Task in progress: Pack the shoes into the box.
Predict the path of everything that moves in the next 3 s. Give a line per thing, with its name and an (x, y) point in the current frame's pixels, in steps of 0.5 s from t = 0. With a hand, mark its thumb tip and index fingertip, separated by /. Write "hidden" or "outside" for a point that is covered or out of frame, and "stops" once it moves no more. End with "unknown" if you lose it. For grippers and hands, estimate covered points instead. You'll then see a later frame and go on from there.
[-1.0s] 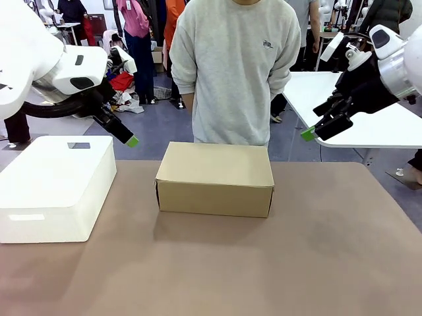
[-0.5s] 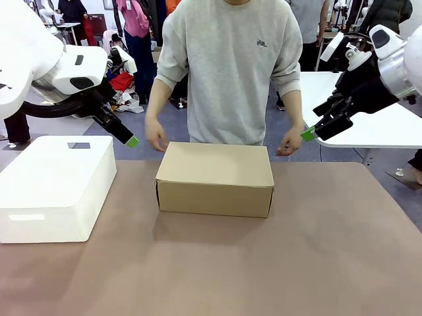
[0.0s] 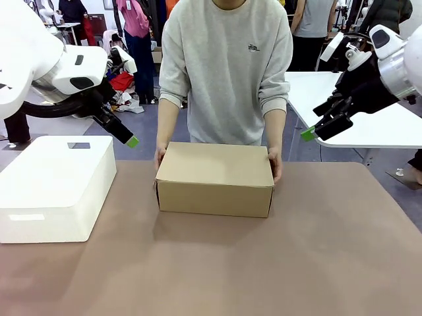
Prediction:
brown cardboard shoe box: (215, 179) (249, 159) (321, 125) (349, 110) (347, 115) stops
hand on the left: (164, 152)/(158, 172) (188, 134)/(189, 161) (296, 120)/(310, 142) (345, 118)/(364, 127) (324, 128)/(337, 139) (242, 151)/(236, 158) (213, 161)/(208, 167)
hand on the right: (269, 157)/(275, 181) (290, 135)/(299, 155) (317, 93)/(329, 99) (325, 82)/(328, 91) (320, 83)/(323, 94) outside outside

